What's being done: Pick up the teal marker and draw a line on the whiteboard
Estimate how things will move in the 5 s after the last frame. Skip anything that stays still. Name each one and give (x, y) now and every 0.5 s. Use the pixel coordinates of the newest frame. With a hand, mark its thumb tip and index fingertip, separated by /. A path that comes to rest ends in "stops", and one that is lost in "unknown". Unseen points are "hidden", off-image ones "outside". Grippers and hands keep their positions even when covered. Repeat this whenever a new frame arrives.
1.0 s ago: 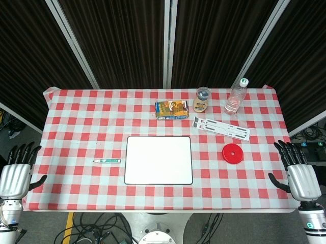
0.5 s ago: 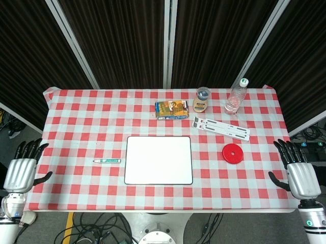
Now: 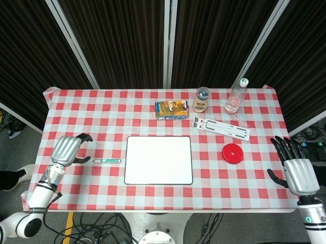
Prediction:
teal marker: (107, 161) (107, 161) (107, 160) (107, 160) (110, 160) (123, 157) (141, 154) (152, 159) (165, 157) (156, 155) (151, 159)
left robot hand: (90, 158)/(92, 140) (109, 166)/(113, 152) (114, 165)/(118, 154) (112, 164)/(116, 154) (115, 163)/(117, 155) (128, 159)/(125, 154) (147, 156)/(146, 149) (157, 161)/(157, 155) (170, 159)/(171, 153) (161, 156)/(161, 150) (157, 160)/(156, 154)
right robot hand: (268, 170)/(271, 139) (270, 171)/(273, 140) (271, 172)/(275, 141) (271, 172)/(275, 142) (273, 173)/(277, 142) (275, 174)/(280, 143) (276, 174)/(282, 144) (278, 176)/(284, 145) (282, 177)/(288, 146) (281, 176)/(287, 145) (278, 176)/(283, 145)

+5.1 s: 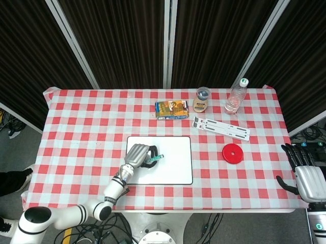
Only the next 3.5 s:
teal marker: (150, 160) (148, 152) (147, 150) (148, 150) (148, 156) (143, 157) (128, 147) (111, 144)
left robot hand: (156, 161)/(155, 156) (153, 154)/(152, 148) (153, 150)/(151, 145) (154, 150)/(152, 145) (154, 156)/(152, 151) (148, 158)/(147, 153) (133, 150)/(134, 141) (113, 148)/(120, 133)

